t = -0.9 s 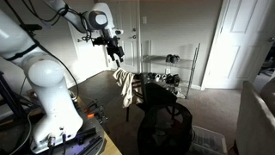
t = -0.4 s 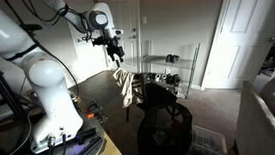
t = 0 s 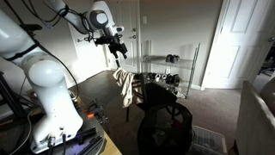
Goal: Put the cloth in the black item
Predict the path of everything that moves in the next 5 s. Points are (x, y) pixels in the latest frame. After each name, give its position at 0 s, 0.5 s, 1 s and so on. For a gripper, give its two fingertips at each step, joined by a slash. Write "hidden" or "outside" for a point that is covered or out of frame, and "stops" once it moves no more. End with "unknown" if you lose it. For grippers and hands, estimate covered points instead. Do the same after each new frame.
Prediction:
beige cloth: (127, 87) (127, 87) (127, 87) (127, 87) (127, 87) (127, 87) (127, 87) (127, 87) (127, 87) (127, 84) (125, 80)
gripper: (126, 59)/(118, 58) (127, 59)/(119, 59) (127, 59)/(119, 59) (126, 58)/(118, 58) (120, 61)/(114, 60) (125, 67)/(119, 66) (128, 73)/(122, 71) (127, 78)/(121, 75) (128, 77)/(122, 75) (127, 77)/(123, 76) (124, 72)/(123, 72)

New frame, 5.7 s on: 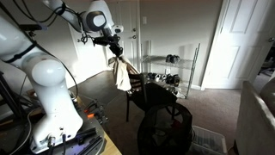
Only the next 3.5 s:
beige cloth: (123, 74) (135, 75) (146, 76) (157, 77) (159, 79) (159, 89) (154, 123) (155, 123)
gripper: (121, 60)/(120, 59) (125, 54)/(125, 54) (140, 52)/(140, 52) (152, 47)/(152, 46) (155, 48)/(156, 48) (158, 54)/(159, 53) (151, 61)/(153, 58) (133, 69)/(134, 65)

